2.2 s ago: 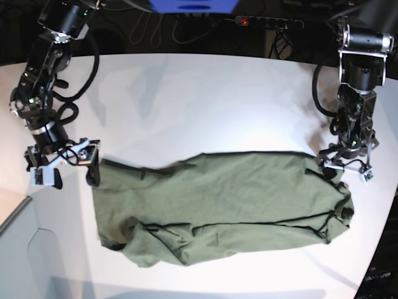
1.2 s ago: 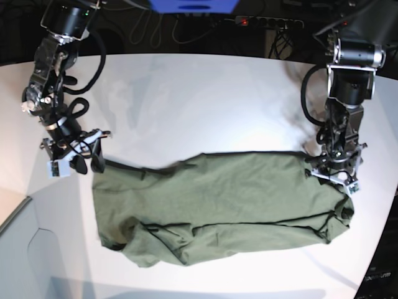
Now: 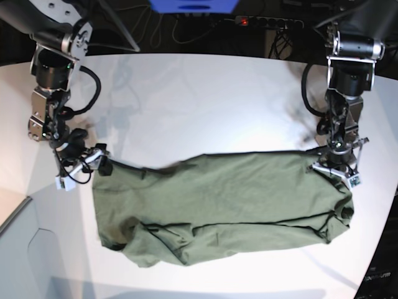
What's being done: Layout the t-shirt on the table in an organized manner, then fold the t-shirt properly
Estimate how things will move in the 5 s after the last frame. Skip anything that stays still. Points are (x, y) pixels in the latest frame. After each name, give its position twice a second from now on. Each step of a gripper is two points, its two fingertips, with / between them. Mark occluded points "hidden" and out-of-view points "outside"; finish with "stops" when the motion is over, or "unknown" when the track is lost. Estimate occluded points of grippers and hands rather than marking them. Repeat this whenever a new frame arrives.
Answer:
green t-shirt: (216, 205) (212, 200) (205, 193) (208, 186) (210, 178) (211, 174) (211, 173) (211, 173) (211, 173) (211, 172) (209, 169)
robot's left gripper: (338, 165)/(336, 165) (338, 161)/(336, 161) (343, 156)/(341, 156) (351, 145)/(350, 146) (343, 148)/(338, 152) (348, 140)/(334, 152) (347, 125)/(330, 139) (349, 126)/(331, 140) (348, 126)/(331, 140) (348, 124)/(331, 138) (347, 120)/(330, 134)
robot's right gripper: (109, 173)/(94, 171) (104, 165)/(104, 165) (67, 169)/(66, 169) (56, 182)/(55, 182) (71, 183)/(63, 184) (80, 153)/(60, 156) (87, 141)/(68, 143) (78, 143)/(78, 143) (84, 143)/(67, 145) (91, 137)/(73, 138) (70, 148)/(68, 148)

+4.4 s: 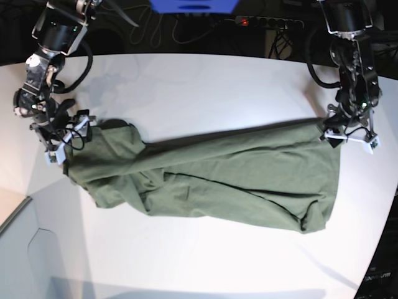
green t-shirt: (211, 173) (209, 169) (207, 167) (206, 166) (206, 166) (205, 166) (200, 174) (198, 181) stops
robot's left gripper: (348, 124)/(331, 138) (348, 121)/(330, 135) (345, 109)/(326, 123) (347, 106)/(328, 119) (335, 120)/(330, 125) (341, 135)/(340, 136) (340, 171)/(339, 171) (332, 178)/(332, 179) (334, 193)/(331, 196) (335, 175)/(324, 187) (330, 185)/(317, 194)
robot's right gripper: (89, 139)/(70, 141) (74, 147)/(73, 147) (67, 124)/(65, 124) (55, 132)/(54, 132) (56, 131)/(55, 132) (56, 134)/(55, 135) (54, 150)/(53, 150) (55, 167)/(54, 167) (55, 174)/(53, 175) (55, 174)/(54, 174) (58, 169)/(57, 169)

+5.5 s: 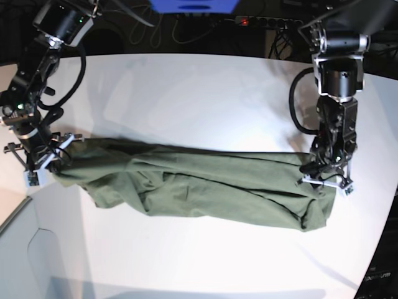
green t-shirt: (198, 184) (198, 184) (198, 184) (198, 184) (198, 182) (201, 167) (206, 146) (204, 142) stops
robot's left gripper: (328, 170)/(315, 179) (329, 168)/(318, 176) (329, 167)/(318, 175) (323, 171)/(323, 171) (328, 182)/(327, 182) (357, 141)/(357, 142) (359, 91)/(358, 92) (363, 82)/(352, 94) (350, 76)/(336, 90) (342, 79)/(333, 88) (337, 83)/(336, 84)
robot's right gripper: (58, 169)/(57, 169) (59, 165)/(57, 165) (59, 165)/(58, 165) (60, 159)/(58, 159) (57, 162)/(56, 162) (44, 131)/(43, 132) (64, 87)/(63, 87) (70, 77)/(60, 79) (64, 78)/(43, 81) (64, 86)/(42, 89) (74, 97)/(52, 98)

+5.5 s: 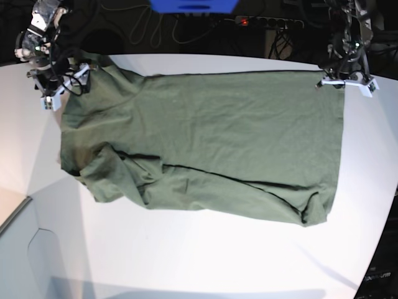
green t-shirt: (204, 141) (205, 139) (202, 138) (200, 158) (205, 212) (198, 259) (175, 281) (182, 248) (193, 192) (194, 169) (194, 166)
robot's left gripper: (338, 83)/(337, 84) (341, 84)/(340, 85) (344, 88)/(343, 89) (363, 143)/(362, 144) (367, 253)/(366, 254) outside outside (355, 265)/(355, 266) (372, 162)/(371, 163) (364, 112)/(363, 113) (362, 95)/(361, 96)
robot's right gripper: (88, 87)/(67, 88) (88, 89)/(87, 89) (62, 92)/(61, 92) (50, 132)/(49, 132) (58, 238)/(57, 238) outside outside (39, 244)/(38, 244) (40, 144)/(39, 144) (53, 103)/(52, 103) (62, 87)/(61, 88)

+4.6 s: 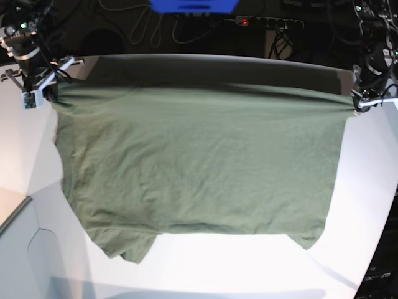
green t-shirt: (194, 164) (195, 167) (195, 174) (199, 176) (201, 179) stops
robot's left gripper: (363, 107)/(362, 108) (362, 96)/(361, 97) (368, 144)/(368, 145) (366, 153)/(365, 154) (358, 170)/(357, 171) (357, 178)/(356, 179) (365, 170)/(359, 186) (363, 135)/(355, 150) (353, 145)/(344, 159) (356, 136)/(346, 150) (354, 134)/(345, 148)
robot's right gripper: (54, 98)/(52, 98) (62, 94)/(61, 95) (73, 135)/(72, 135) (89, 166)/(88, 166) (85, 174)/(84, 174) (85, 175)/(84, 175) (89, 177)/(70, 178) (89, 153)/(70, 155) (77, 144)/(58, 145) (73, 133)/(52, 135) (76, 131)/(55, 132)

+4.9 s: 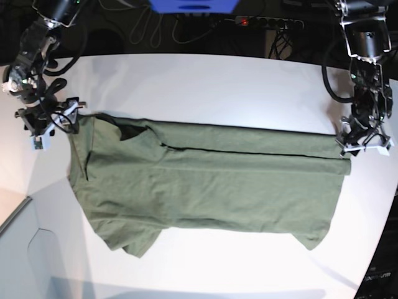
green t-shirt: (200, 180) (200, 180) (199, 180) (195, 182) (194, 183) (196, 168) (199, 138) (199, 128) stops
robot's left gripper: (355, 134)/(346, 148) (348, 137)/(348, 138) (348, 137)/(348, 138) (362, 160)/(362, 161) (364, 186)/(364, 186) (355, 140)/(355, 140) (362, 105)/(362, 106) (358, 90)/(358, 90) (364, 87)/(357, 101) (391, 137)/(386, 154) (365, 194)/(352, 207)
robot's right gripper: (76, 132)/(55, 134) (79, 126)/(60, 127) (74, 127)/(72, 127) (52, 153)/(49, 154) (53, 174)/(50, 175) (63, 124)/(61, 124) (70, 82)/(68, 83) (65, 75)/(63, 75) (63, 73)/(46, 77) (54, 133)/(34, 136) (73, 155)/(52, 159)

